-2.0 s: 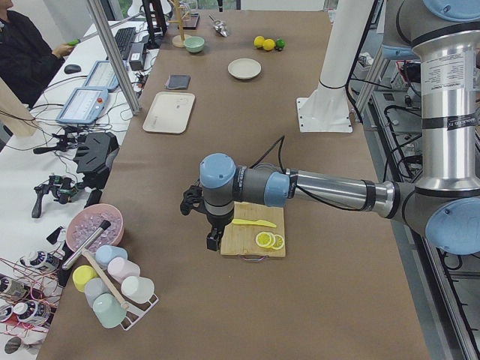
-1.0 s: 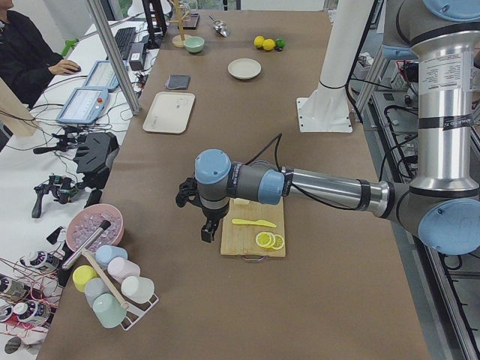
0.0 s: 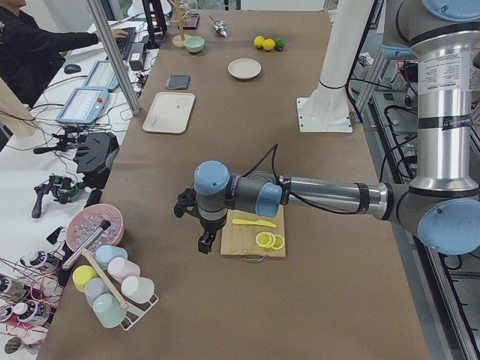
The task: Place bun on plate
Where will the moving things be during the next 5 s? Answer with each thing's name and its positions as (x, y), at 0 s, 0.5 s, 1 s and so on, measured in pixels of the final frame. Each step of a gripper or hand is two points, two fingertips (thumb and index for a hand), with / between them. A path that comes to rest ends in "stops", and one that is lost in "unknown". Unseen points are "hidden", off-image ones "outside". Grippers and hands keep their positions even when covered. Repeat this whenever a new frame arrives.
round cream plate: (245, 68) (245, 68) (245, 68) (245, 68) (245, 68) (245, 68) (245, 68) (245, 68) (241, 71) (236, 74) (235, 83)
human hand: (121, 34)/(127, 33) (97, 47)/(104, 46) (73, 60)/(80, 58) outside outside outside outside outside outside outside outside
robot's left gripper: (208, 250)/(220, 227) (203, 248)/(215, 225) (203, 250)/(215, 227) (201, 245)/(214, 223) (207, 232)/(215, 209) (217, 212)/(221, 192) (222, 205)/(224, 185) (225, 199)/(227, 179) stops
robot's right gripper: (227, 11)/(226, 6) (226, 11)/(226, 6) (226, 11)/(225, 5) (226, 11)/(225, 5) (227, 11)/(226, 7) (226, 16)/(226, 11) (229, 35)/(228, 30) (234, 57)/(233, 52) (237, 63)/(237, 60) (237, 64)/(237, 64) (230, 72)/(230, 72)

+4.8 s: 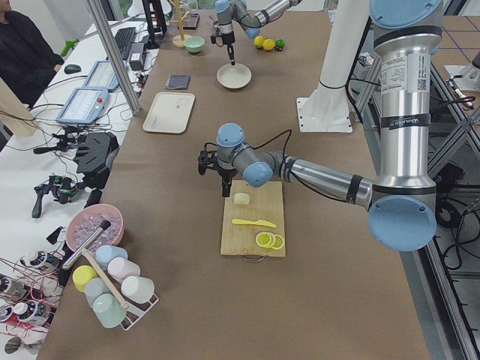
round cream plate: (234, 76) (237, 90) (239, 105) (241, 114) stops
pale bun: (241, 199) (241, 199) (241, 199) (241, 199) (241, 199) (240, 193) (236, 177) (232, 162) (238, 133) (243, 113) (242, 115)
robot's left gripper: (225, 196)/(227, 176) (225, 195)/(227, 175) (224, 193)/(226, 174) (231, 194)/(232, 175) (238, 206)/(239, 189) (240, 206)/(241, 194) (240, 199)/(240, 192) (231, 171)/(232, 164) (235, 125)/(234, 119) (243, 116)/(243, 111) (241, 121)/(241, 116)
robot's right gripper: (234, 66)/(234, 66) (231, 83)/(231, 83) (240, 99)/(240, 99) (240, 102)/(241, 100) (233, 98)/(236, 93) (232, 98)/(235, 92) (228, 92)/(231, 87) (215, 68)/(219, 65) (210, 50)/(213, 48) (213, 47)/(215, 44) (214, 46)/(215, 44)

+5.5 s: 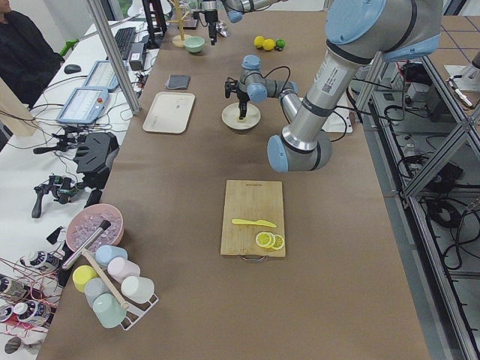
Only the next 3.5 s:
robot's left gripper: (240, 120)/(240, 110) (231, 118)/(230, 105) (194, 161)/(200, 146) (186, 209)/(197, 190) (195, 232)/(206, 211) (196, 227)/(205, 206) (195, 222)/(205, 200) (197, 223)/(207, 202)
robot's right gripper: (213, 46)/(215, 44) (213, 46)/(215, 43) (211, 39)/(212, 35) (218, 19)/(217, 14) (223, 3)/outside outside (228, 0)/outside (231, 0)/outside

